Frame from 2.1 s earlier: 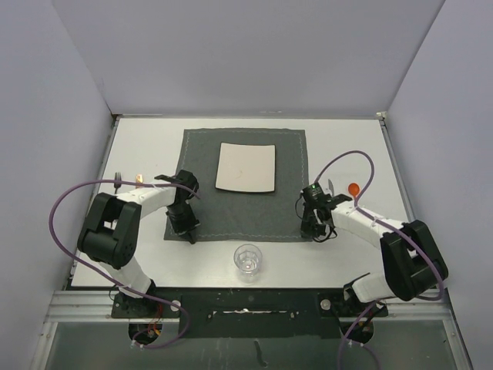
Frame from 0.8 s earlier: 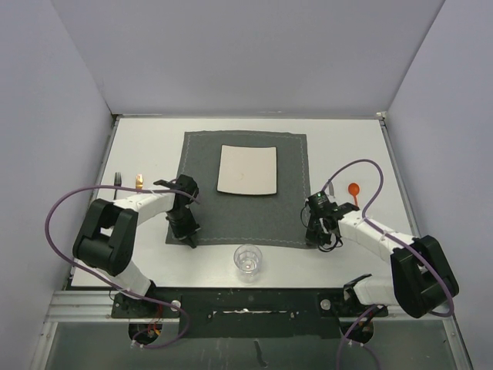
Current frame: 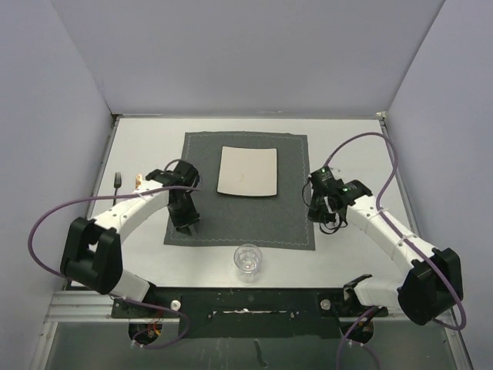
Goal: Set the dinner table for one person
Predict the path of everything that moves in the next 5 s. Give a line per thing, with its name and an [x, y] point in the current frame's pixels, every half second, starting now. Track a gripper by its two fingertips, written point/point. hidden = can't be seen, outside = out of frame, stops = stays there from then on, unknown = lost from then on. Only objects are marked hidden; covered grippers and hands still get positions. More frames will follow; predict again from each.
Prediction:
clear drinking glass: [248, 261] [248, 261] [248, 261] [246, 262] [242, 255] [265, 190] [285, 156] [286, 149] [286, 143] [288, 143] [291, 145]
robot's left gripper: [191, 234]/[197, 232] [188, 221]/[197, 218] [185, 231]/[197, 228] [184, 232]/[196, 228] [183, 231]/[192, 229] [183, 232]/[192, 229] [171, 232]/[199, 225] [167, 221]/[195, 213] [169, 222]/[197, 215] stops
robot's right gripper: [312, 220]/[314, 220] [291, 214]/[298, 214] [258, 246]/[268, 241] [251, 261]/[261, 255] [253, 259]/[256, 257] [275, 194]/[279, 194] [295, 162]/[299, 161] [294, 149]/[298, 149] [294, 148]/[297, 149] [295, 151]/[299, 151] [300, 148]/[303, 149]

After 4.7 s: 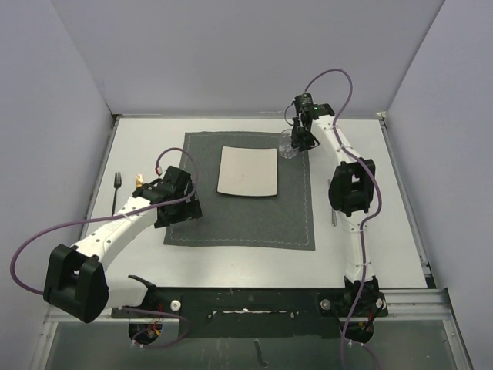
robot's left gripper: [169, 224]/[197, 216] [170, 224]/[197, 217] [170, 224]/[197, 217] [170, 224]/[197, 217] [170, 224]/[197, 217] [170, 224]/[197, 218] [170, 226]/[197, 220] [170, 228]/[197, 222] [171, 227]/[198, 221] [171, 218]/[199, 213] [156, 192]/[186, 196]
robot's right gripper: [297, 150]/[300, 150] [300, 151]/[303, 151] [299, 154]/[302, 155] [299, 154]/[303, 154] [298, 155]/[301, 155] [297, 154]/[301, 155] [294, 152]/[301, 153] [291, 151]/[302, 152] [291, 138]/[305, 139] [297, 129]/[314, 130] [318, 143]/[341, 145]

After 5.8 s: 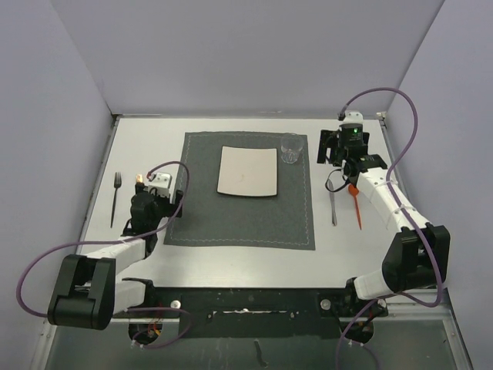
robot's right gripper: [324, 155]/[350, 156] [324, 156]/[350, 157] [321, 167]/[347, 168] [320, 182]/[346, 182] [325, 187]/[344, 188] [335, 181]/[337, 181] [317, 168]/[347, 169] [337, 174]/[338, 174] [329, 187]/[331, 188] [324, 208]/[339, 209] [323, 204]/[337, 205]

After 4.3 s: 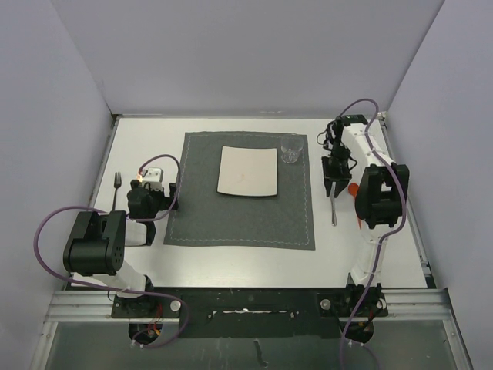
robot's right gripper: [329, 197]/[335, 197] [323, 205]/[338, 206] [325, 208]/[338, 208] [325, 203]/[337, 204] [325, 204]/[336, 204] [330, 205]/[342, 206] [329, 205]/[340, 206] [329, 208]/[341, 209] [327, 209]/[337, 210] stops

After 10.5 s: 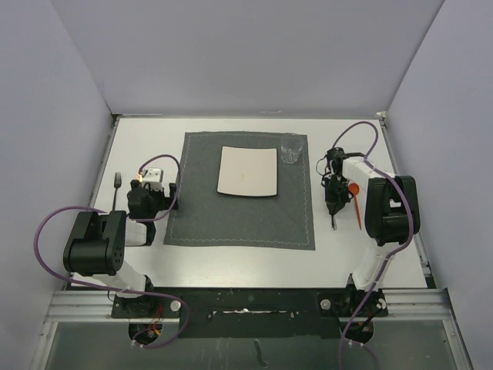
silver knife: [332, 206] [331, 203] [329, 201] [328, 199] stops
robot's right gripper: [331, 213]/[333, 213] [329, 210]/[331, 210] [327, 207]/[329, 207] [327, 204]/[329, 204] [327, 204]/[329, 204] [327, 204]/[332, 205] [324, 203]/[330, 203] [324, 203]/[328, 203] stops

